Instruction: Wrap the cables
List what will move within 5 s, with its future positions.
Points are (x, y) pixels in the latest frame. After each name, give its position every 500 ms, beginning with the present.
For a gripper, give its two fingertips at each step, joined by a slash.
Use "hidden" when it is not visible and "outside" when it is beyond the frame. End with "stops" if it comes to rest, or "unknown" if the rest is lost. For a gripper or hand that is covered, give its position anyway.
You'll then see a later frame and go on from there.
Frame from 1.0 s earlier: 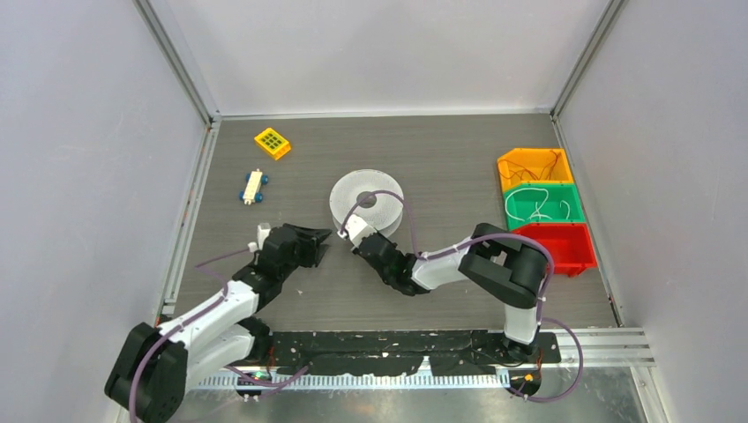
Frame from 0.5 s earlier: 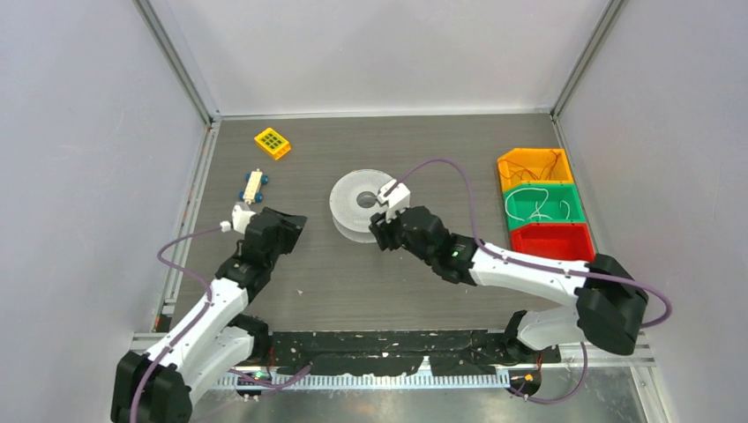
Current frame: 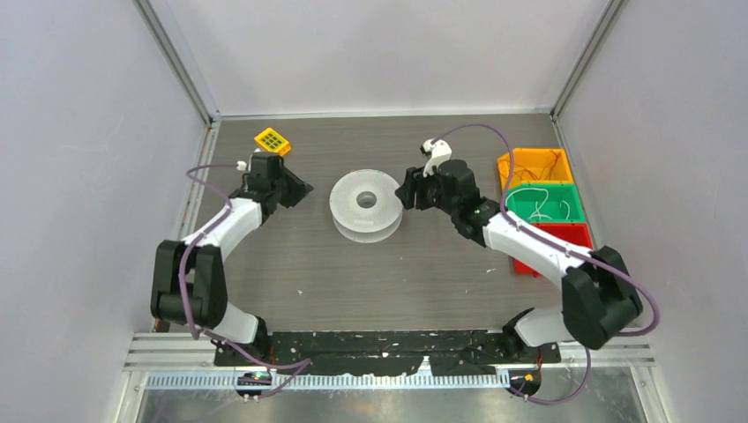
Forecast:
white plastic spool: (366, 204) (366, 204) (367, 209) (359, 224) (355, 231) (355, 231) (356, 230) stops
robot's left gripper: (307, 191)/(310, 187) (322, 184)/(326, 180) (310, 184)/(316, 181) (324, 218)/(331, 215) (318, 213)/(325, 210) (310, 212)/(318, 210) (321, 222)/(326, 220) (339, 183)/(343, 182) (328, 184)/(333, 183) (339, 208)/(343, 207) (341, 214)/(346, 213)
robot's right gripper: (397, 193)/(413, 188) (387, 182)/(402, 180) (389, 193)/(397, 193) (388, 223)/(392, 224) (402, 200)/(411, 204) (397, 189)/(402, 192) (381, 195)/(387, 198) (400, 214)/(406, 218) (405, 177)/(414, 179) (403, 191)/(410, 192) (396, 197)/(401, 198)

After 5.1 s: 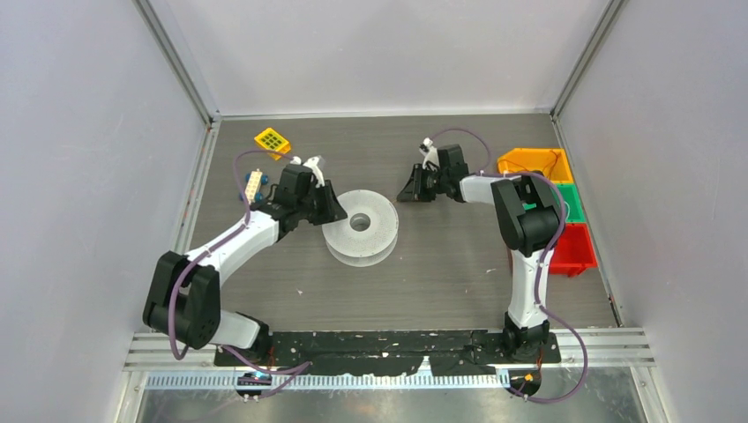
white plastic spool: (360, 227) (358, 228) (350, 232) (346, 233) stops
robot's left gripper: (342, 215)/(346, 214) (343, 221)/(347, 220) (343, 223)/(348, 222) (344, 225)/(349, 224) (345, 229)/(349, 228) (346, 229)/(350, 228) (346, 229)/(350, 228) (346, 228)/(350, 227) (345, 213)/(350, 212) (298, 206)/(330, 211) (284, 231)/(314, 246)
robot's right gripper: (398, 199)/(400, 200) (391, 221)/(391, 221) (389, 226)/(390, 227) (376, 240)/(376, 240) (377, 241)/(377, 241) (365, 243)/(365, 243) (365, 244)/(366, 245) (371, 243)/(373, 245) (385, 234)/(388, 236) (394, 211)/(421, 206) (437, 226)/(469, 220)

